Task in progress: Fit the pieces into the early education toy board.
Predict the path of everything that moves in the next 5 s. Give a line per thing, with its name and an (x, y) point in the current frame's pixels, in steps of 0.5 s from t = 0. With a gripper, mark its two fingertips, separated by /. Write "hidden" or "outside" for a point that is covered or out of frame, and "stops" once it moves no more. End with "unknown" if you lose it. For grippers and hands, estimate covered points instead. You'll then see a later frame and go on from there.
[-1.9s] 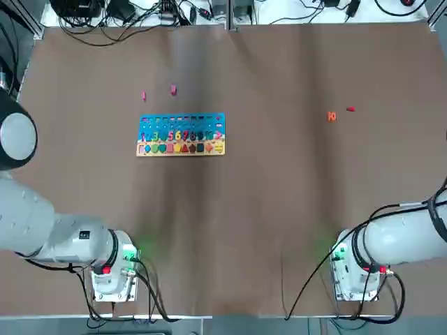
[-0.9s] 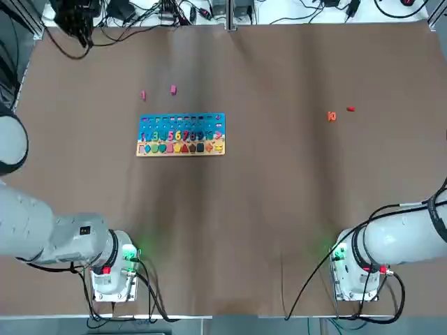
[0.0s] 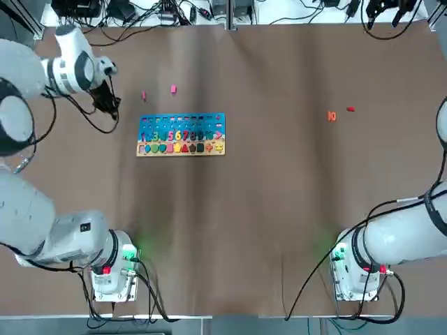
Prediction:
blue number and shape puzzle board: (181, 135) (181, 135) (183, 135) (193, 135) (204, 135) (220, 133) (235, 132) (249, 131) (258, 131) stops
left gripper: (114, 120)/(118, 117) (131, 132)/(134, 128) (140, 135)/(142, 131) (150, 135)/(153, 131) (161, 135)/(164, 131) (177, 133)/(180, 129) (192, 132)/(195, 128) (206, 132)/(209, 128) (207, 126)/(210, 122) (189, 110)/(192, 107) (171, 95)/(177, 93)
right gripper: (369, 30)/(394, 27) (363, 40)/(387, 37) (359, 43)/(383, 40) (350, 51)/(373, 49) (343, 61)/(365, 60) (339, 66)/(361, 65) (334, 73)/(356, 73) (330, 85)/(350, 86) (328, 94)/(346, 96) (328, 101)/(345, 103) (328, 107)/(343, 109)

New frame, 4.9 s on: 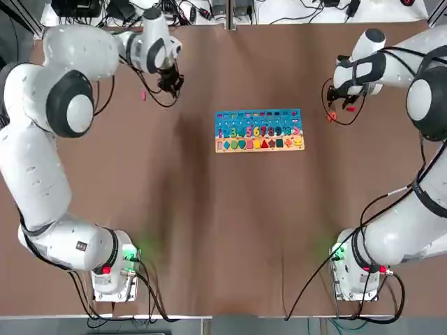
pink rectangle piece: hidden (173, 89) (173, 89) (173, 89) (173, 89) (173, 89) (173, 89) (177, 91) (191, 107) (205, 128) (213, 137)
orange number 10 piece: (332, 117) (332, 117) (332, 117) (332, 117) (332, 117) (332, 117) (332, 117) (332, 117) (332, 116) (324, 116) (306, 119)
left gripper: (174, 97)/(178, 95) (161, 88)/(171, 86) (164, 90)/(175, 89) (167, 91)/(178, 90) (169, 92)/(178, 91) (170, 92)/(176, 91) (170, 92)/(176, 90) (174, 94)/(180, 93) (188, 110)/(194, 109) (202, 131)/(208, 130) (210, 139)/(216, 138)
right gripper: (329, 106)/(344, 108) (326, 112)/(339, 114) (326, 115)/(338, 116) (327, 116)/(337, 117) (327, 116)/(336, 117) (328, 116)/(336, 117) (328, 116)/(336, 117) (328, 116)/(336, 117) (328, 116)/(336, 116) (320, 116)/(329, 117) (302, 118)/(311, 119)

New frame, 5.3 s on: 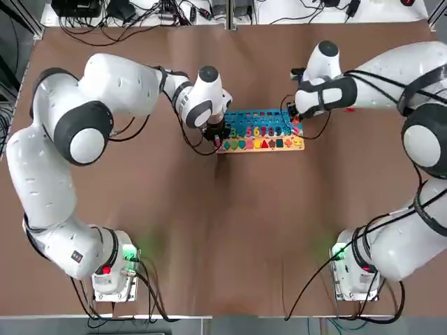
orange number 10 piece: (295, 120) (293, 124) (290, 127) stops
right gripper: (291, 119)/(300, 121) (288, 123)/(297, 124) (286, 127)/(294, 128) (283, 131)/(291, 132) (283, 131)/(291, 132) (283, 131)/(291, 132) (283, 129)/(292, 131) (282, 128)/(292, 130) (282, 127)/(293, 128) (295, 118)/(310, 120) (320, 105)/(338, 110)

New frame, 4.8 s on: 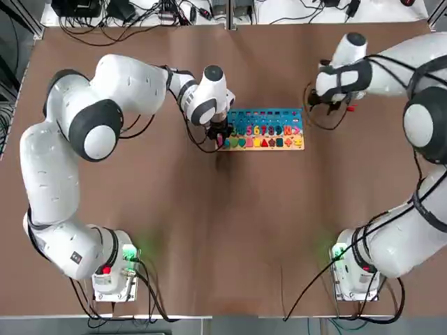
left gripper: (217, 142)/(223, 142) (216, 142)/(225, 142) (209, 130)/(218, 128) (199, 118)/(208, 116) (177, 109)/(186, 107) (155, 100)/(163, 99) (142, 95)/(150, 94) (141, 96)/(148, 94) (141, 96)/(147, 94) stops
right gripper: (310, 111)/(328, 114) (335, 97)/(353, 103) (343, 99)/(359, 104) (350, 100)/(364, 105) (349, 104)/(362, 107) (348, 107)/(359, 110) (347, 109)/(357, 111) (347, 110)/(357, 112) (347, 110)/(356, 112) (345, 110)/(352, 112) (339, 108)/(346, 110)

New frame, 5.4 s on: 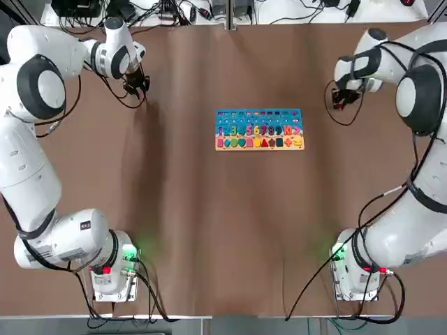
pink number 1 piece: (141, 95) (141, 95) (141, 95) (142, 94) (154, 93) (188, 111) (207, 118) (217, 124) (220, 128) stops
small red bar piece: (337, 106) (318, 108) (301, 111) (297, 116) (297, 119) (296, 120) stops
left gripper: (139, 98)/(144, 96) (139, 98)/(144, 96) (139, 98)/(144, 96) (140, 97)/(145, 95) (152, 96)/(157, 95) (186, 114)/(191, 113) (205, 122)/(210, 120) (215, 127)/(220, 126) (218, 131)/(223, 130) stops
right gripper: (335, 107)/(342, 109) (315, 110)/(321, 112) (298, 112)/(304, 115) (294, 117)/(301, 119) (294, 119)/(301, 122) (294, 120)/(301, 122) stops

